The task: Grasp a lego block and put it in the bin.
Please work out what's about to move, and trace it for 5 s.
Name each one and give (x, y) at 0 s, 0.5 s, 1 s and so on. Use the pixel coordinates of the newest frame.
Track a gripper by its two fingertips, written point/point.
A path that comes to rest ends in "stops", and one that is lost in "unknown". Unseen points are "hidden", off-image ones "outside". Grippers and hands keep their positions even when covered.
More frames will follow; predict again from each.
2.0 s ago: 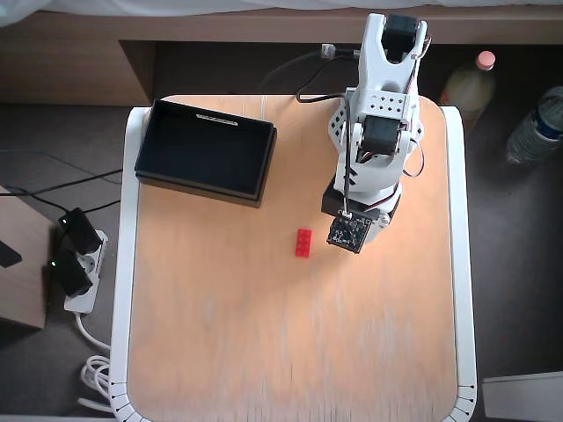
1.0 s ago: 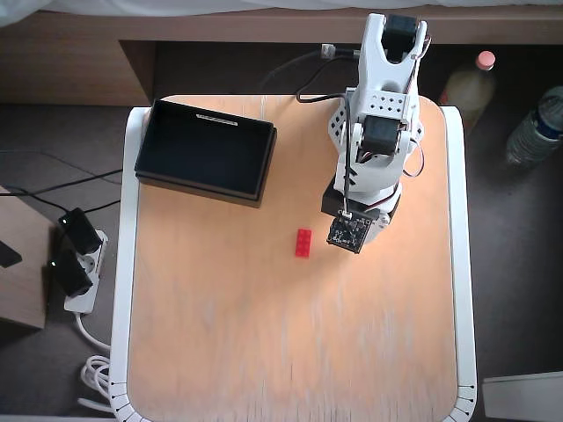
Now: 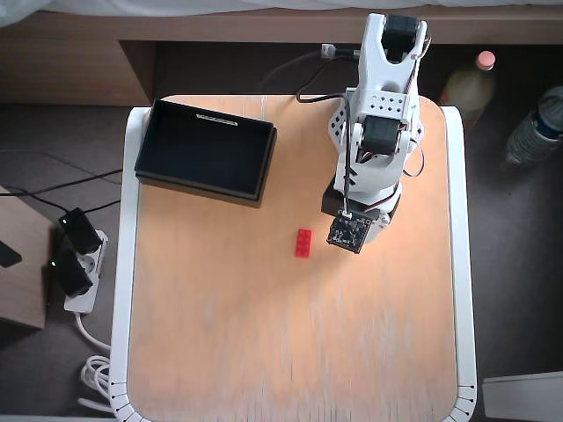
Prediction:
white robot gripper: (350, 239)/(359, 243) (350, 239)/(359, 243) (349, 241)/(359, 243) (349, 238)/(358, 240) (339, 234)/(348, 236) (317, 227)/(326, 229) (298, 224)/(308, 226) (291, 229)/(310, 234) (285, 234)/(313, 242) (288, 239)/(321, 248) (289, 244)/(321, 252)

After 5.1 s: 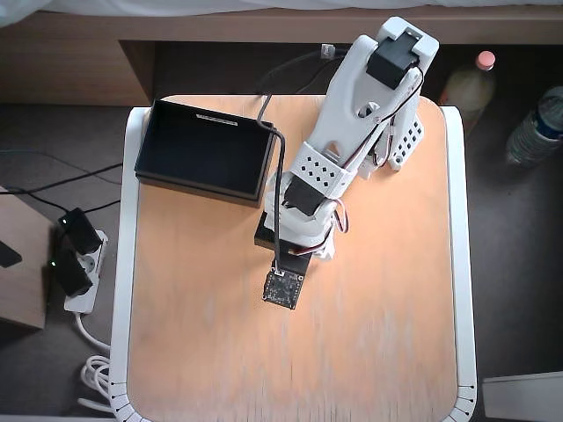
red lego block: hidden hidden hidden hidden hidden (275, 217) (238, 183) (221, 142) hidden hidden (214, 161)
white robot gripper: (289, 245)/(320, 253) (293, 243)/(322, 250) (294, 242)/(315, 246) (293, 240)/(309, 244) (283, 228)/(298, 235) (268, 212)/(282, 222) (235, 174)/(245, 188) (223, 132)/(226, 149) (212, 134)/(214, 150) (205, 136)/(207, 155) (204, 138)/(207, 163)

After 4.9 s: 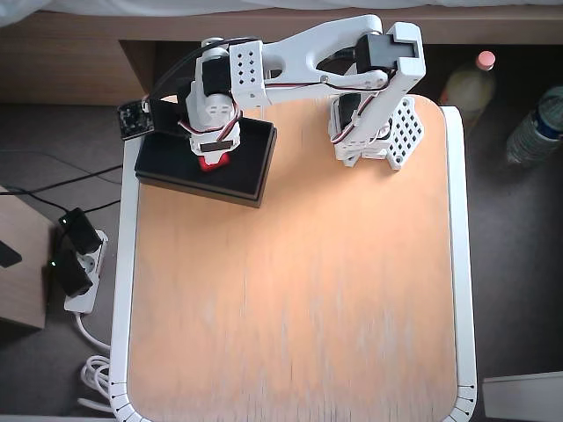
white robot gripper: (205, 135)/(208, 161) (201, 150)/(204, 172) (213, 207)/(220, 217) (292, 243)/(303, 247) (335, 258)/(346, 260) (353, 259)/(362, 260) (353, 255)/(363, 256) (354, 247)/(363, 248) stops

